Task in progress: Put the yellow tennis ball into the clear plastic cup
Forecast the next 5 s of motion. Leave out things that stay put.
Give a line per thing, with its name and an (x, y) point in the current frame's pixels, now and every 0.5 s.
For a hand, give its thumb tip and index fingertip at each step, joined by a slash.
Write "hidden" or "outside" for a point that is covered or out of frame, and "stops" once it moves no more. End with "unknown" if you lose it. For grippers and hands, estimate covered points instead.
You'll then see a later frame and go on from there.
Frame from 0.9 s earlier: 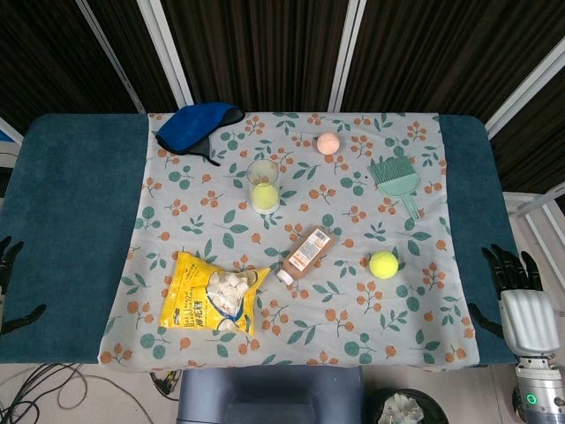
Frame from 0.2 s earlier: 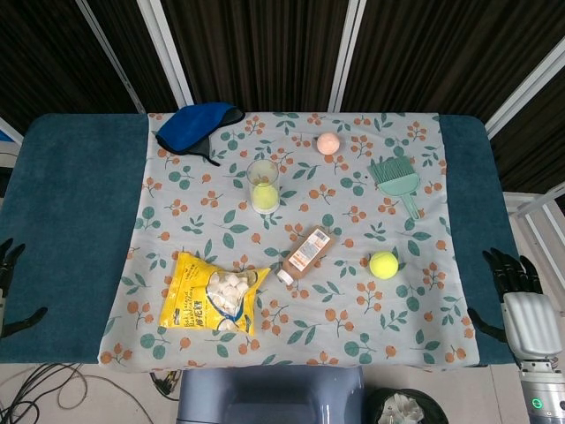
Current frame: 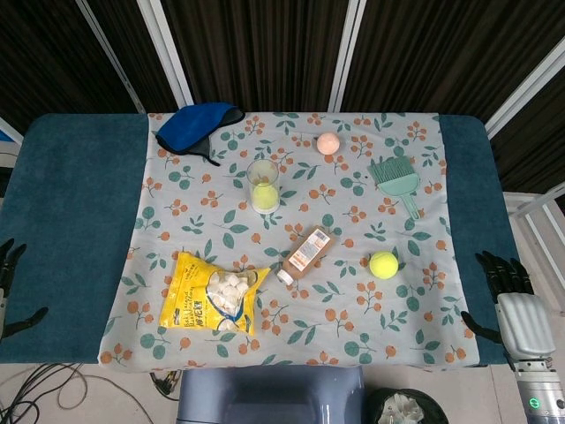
yellow tennis ball: (383, 265) (383, 265) (383, 265) (383, 265) (382, 266) (375, 243) (335, 194) (281, 163) (258, 163) (260, 185) (262, 183)
left robot hand: (48, 308)/(26, 245) (54, 309)/(36, 246) (55, 308)/(38, 245) (54, 307)/(37, 244) (52, 307)/(35, 244) (50, 306)/(31, 243) (52, 306)/(34, 243) (50, 307)/(33, 244) (45, 306)/(26, 243) (43, 307)/(23, 243) (31, 302)/(4, 239)
right robot hand: (462, 312)/(477, 254) (426, 307)/(425, 251) (398, 296)/(393, 244) (383, 285)/(378, 239) (375, 281)/(372, 251) (366, 256)/(364, 229) (327, 208)/(320, 184) (273, 178)/(267, 149) (250, 179)/(245, 153) (260, 181)/(253, 139) (276, 162)/(274, 111)

